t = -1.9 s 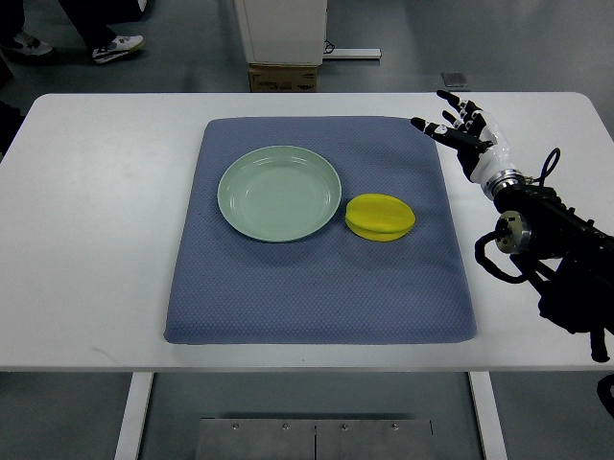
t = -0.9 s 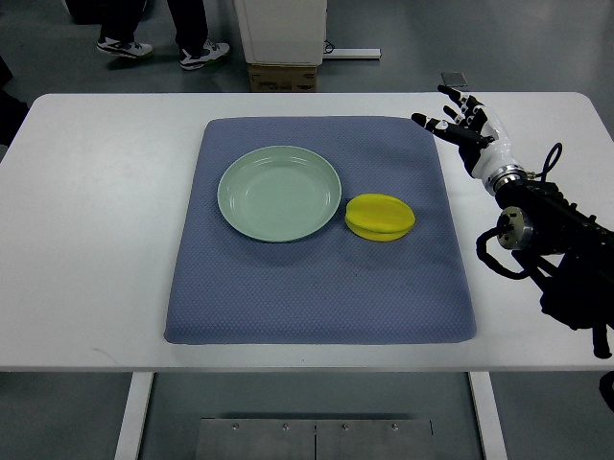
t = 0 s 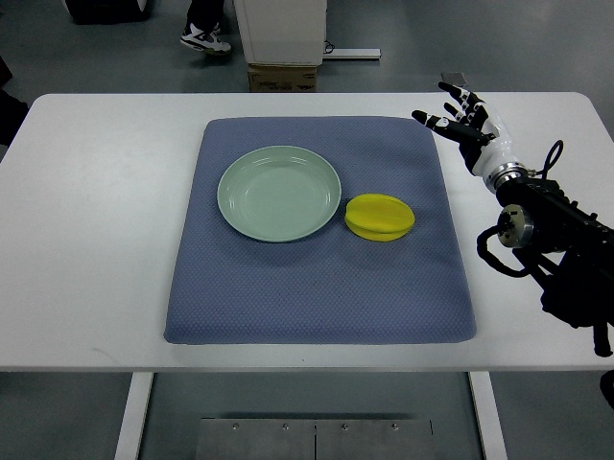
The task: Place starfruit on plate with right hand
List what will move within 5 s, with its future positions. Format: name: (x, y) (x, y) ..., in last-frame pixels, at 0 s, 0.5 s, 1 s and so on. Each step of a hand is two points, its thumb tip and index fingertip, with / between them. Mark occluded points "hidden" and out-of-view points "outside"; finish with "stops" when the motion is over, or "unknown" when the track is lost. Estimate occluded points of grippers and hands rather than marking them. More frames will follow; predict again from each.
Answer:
right robot hand: (413, 113)/(439, 84) (411, 118)/(436, 88) (403, 114)/(427, 82) (381, 132)/(398, 89) (368, 146)/(374, 95) (375, 165)/(369, 109) (375, 186)/(363, 130) (374, 207)/(357, 153) (373, 227)/(351, 176) (366, 236)/(344, 186) (367, 243)/(347, 194)

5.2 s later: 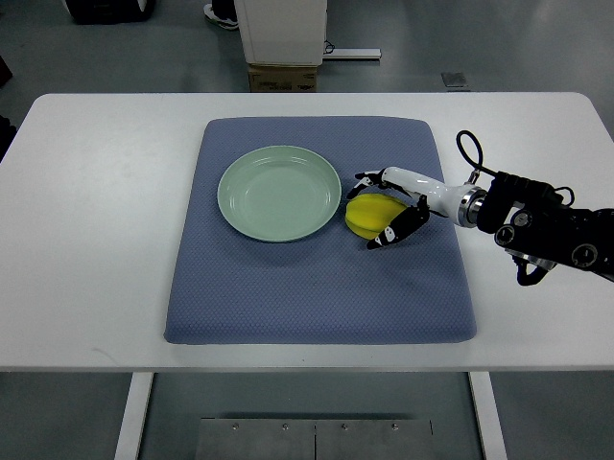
yellow starfruit: (380, 217) (379, 214) (368, 204) (344, 183) (320, 162) (305, 154) (304, 165) (302, 176) (295, 185) (292, 198) (294, 209)
right robot hand: (368, 246)/(348, 197) (365, 234)/(349, 194) (353, 217)/(339, 183) (329, 196)/(316, 161) (304, 174)/(293, 138) (289, 166)/(278, 130) (287, 177)/(277, 141) (286, 187)/(275, 153) (278, 197)/(268, 162) (280, 211)/(267, 170) (281, 211)/(266, 160)

